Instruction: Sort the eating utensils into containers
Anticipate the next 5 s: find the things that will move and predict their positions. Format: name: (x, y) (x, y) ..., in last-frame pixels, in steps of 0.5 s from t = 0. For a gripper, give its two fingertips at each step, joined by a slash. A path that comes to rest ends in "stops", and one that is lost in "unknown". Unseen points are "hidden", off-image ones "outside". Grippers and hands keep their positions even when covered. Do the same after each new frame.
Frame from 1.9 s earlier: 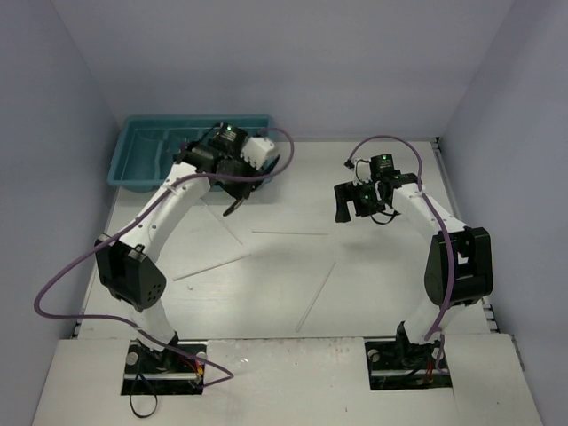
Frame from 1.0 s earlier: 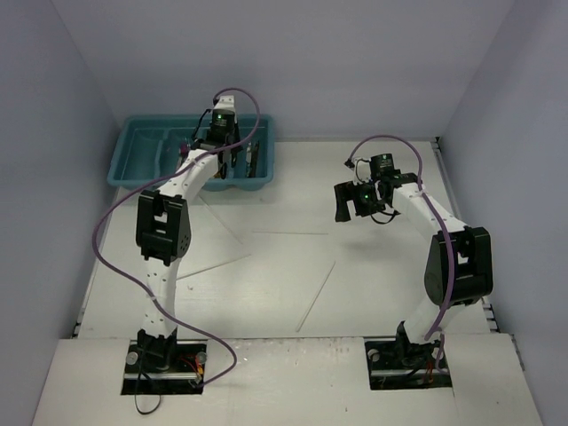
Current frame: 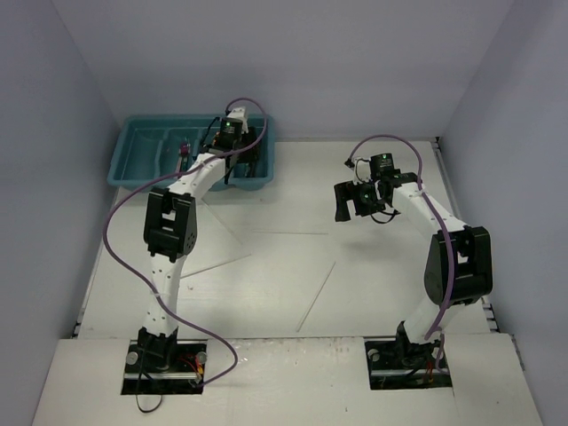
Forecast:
white chopstick: (290, 233) (290, 233) (290, 233) (290, 233) (290, 235) (288, 239) (286, 244) (286, 244) (264, 225) (224, 190) (184, 155)
robot's left gripper: (248, 156)/(260, 155) (254, 153)/(263, 164) (272, 227)/(272, 235) (271, 229)/(269, 237) (273, 233)/(272, 237) (270, 244)/(270, 246) (269, 244)/(270, 247) (269, 245)/(269, 246) (266, 254)/(266, 255) (257, 232)/(258, 233) (175, 172)/(177, 172)
robot's right gripper: (337, 219)/(360, 213) (337, 219)/(360, 212) (353, 214)/(377, 210) (356, 219)/(379, 217) (355, 220)/(379, 217) (356, 219)/(379, 216) (356, 219)/(379, 216) (360, 218)/(383, 216) (360, 218)/(383, 216) (359, 213)/(382, 211) (358, 212)/(381, 211)

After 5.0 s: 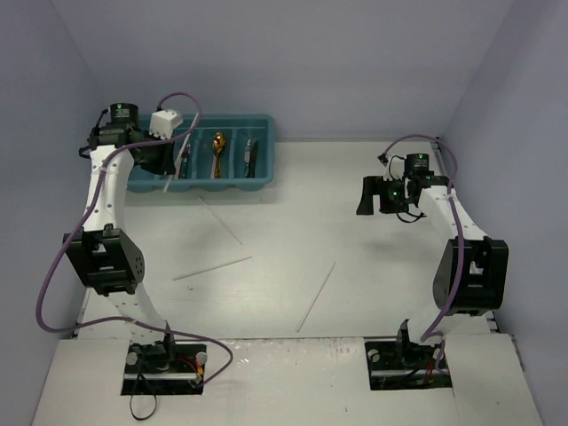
white chopstick: (181, 153) (146, 136) (143, 139) (143, 143) hidden (149, 162) stops
white chopstick: (212, 268) (212, 268) (212, 268) (212, 268) (212, 268) (212, 268) (212, 268) (212, 267) (211, 260) (206, 230) (167, 144)
robot's left gripper: (175, 172)/(176, 172) (140, 156)/(141, 156) (143, 157)/(144, 157) (147, 173)/(148, 173) (141, 169)/(153, 170) (156, 140)/(168, 145) (193, 265)/(200, 275) (189, 272)/(193, 281) (192, 270)/(193, 271) (201, 247)/(202, 248) (156, 165)/(157, 165)

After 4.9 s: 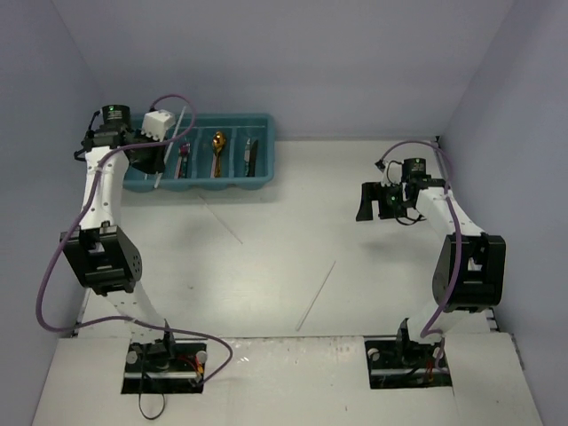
white chopstick: (170, 147) (152, 131) (146, 150) (146, 161) (146, 161) hidden hidden (146, 161) stops
robot's left gripper: (164, 171)/(165, 171) (150, 151)/(151, 151) (140, 173)/(141, 173) (132, 162)/(146, 163) (139, 130)/(154, 136) (177, 180)/(189, 185) (186, 195)/(197, 201) (189, 204)/(200, 209) (189, 205)/(200, 210) (205, 227)/(213, 231) (231, 244)/(235, 245)
robot's right gripper: (357, 219)/(380, 218) (358, 219)/(380, 218) (358, 220)/(380, 218) (357, 221)/(378, 218) (326, 252)/(327, 227) (310, 287)/(300, 280) (317, 307)/(307, 304) (313, 303)/(309, 301) (310, 301)/(308, 300) (281, 279)/(279, 278) (257, 247)/(255, 246)

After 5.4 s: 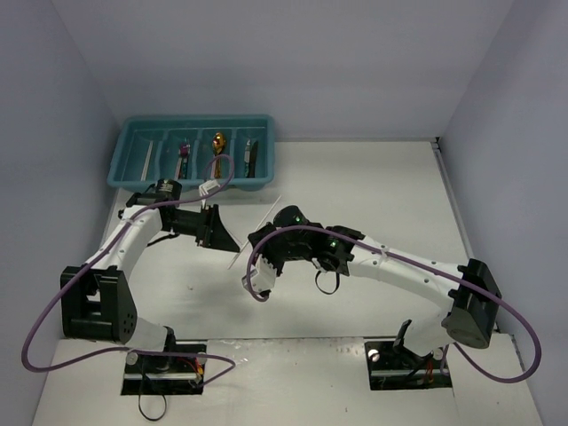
white chopstick: (255, 232) (255, 232) (245, 223) (180, 157) (152, 139) (143, 149) (145, 160) stops
robot's left gripper: (237, 249)/(240, 249) (247, 257)/(249, 257) (246, 255)/(246, 255) (170, 174)/(171, 174) (143, 152)/(145, 152) (142, 157)/(144, 157) (140, 160)/(150, 159) (122, 126)/(140, 124) (101, 150)/(125, 148) (112, 162)/(134, 159) (119, 168)/(139, 165)
robot's right gripper: (249, 239)/(248, 237) (248, 239)/(246, 237) (257, 249)/(238, 232) (272, 251)/(262, 223) (281, 250)/(280, 219) (282, 250)/(283, 219) (279, 250)/(282, 221) (240, 231)/(248, 221) (227, 241)/(234, 237) (222, 236)/(229, 230) (223, 233)/(229, 227)

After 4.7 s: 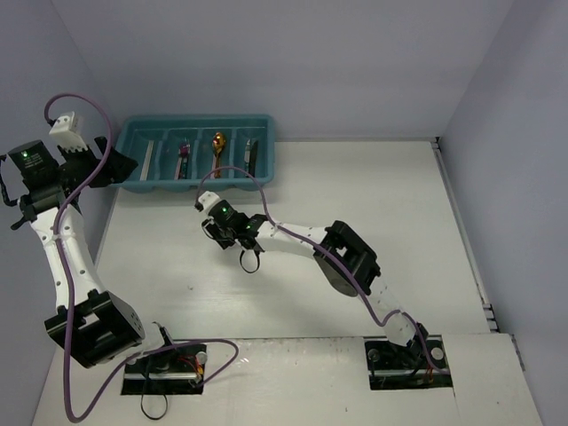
white chopstick: (221, 220) (221, 220) (223, 218) (226, 221) (238, 232) (251, 237) (247, 250) (246, 261) (253, 270) (261, 266) (257, 263)
robot's left gripper: (115, 165)/(136, 162) (119, 168)/(139, 166) (122, 172)/(141, 169) (123, 174)/(142, 170) (130, 176)/(149, 177) (181, 215)/(192, 230) (203, 224)/(209, 243) (226, 245)/(224, 262) (232, 248)/(227, 266) (231, 254)/(230, 269) (231, 261)/(235, 274)
robot's right gripper: (220, 237)/(227, 231) (225, 228)/(231, 222) (228, 221)/(233, 217) (227, 224)/(230, 221) (243, 234)/(244, 233) (250, 229)/(251, 226) (256, 248)/(256, 246) (261, 255)/(260, 253) (263, 263)/(262, 262) (266, 265)/(265, 264) (265, 259)/(264, 258)

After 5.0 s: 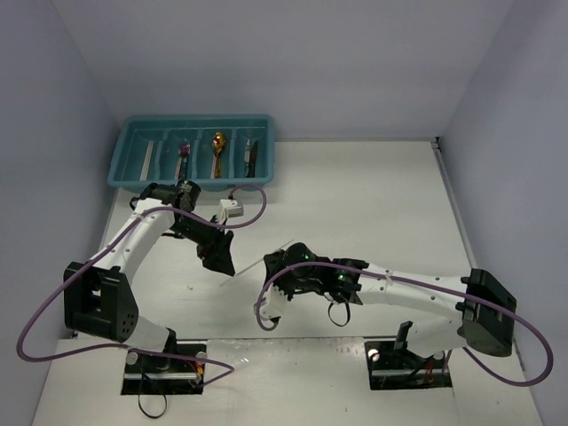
white chopstick: (257, 263) (251, 263) (247, 260) (238, 249) (169, 168) (133, 133) (144, 142) (149, 151) (143, 160) stops
robot's left gripper: (231, 261)/(235, 274) (232, 261)/(236, 274) (239, 271)/(239, 272) (239, 269)/(239, 270) (166, 179)/(167, 180) (136, 147)/(138, 147) (147, 147)/(148, 147) (149, 163)/(153, 163) (133, 146)/(153, 146) (162, 178)/(191, 184) (160, 229)/(190, 232)
robot's right gripper: (265, 259)/(264, 258) (259, 258)/(257, 256) (256, 255)/(255, 254) (266, 258)/(250, 244) (285, 256)/(282, 229) (303, 235)/(322, 208) (324, 216)/(349, 200) (332, 212)/(358, 199) (351, 206)/(379, 197) (372, 201)/(401, 194) (374, 216)/(407, 210)

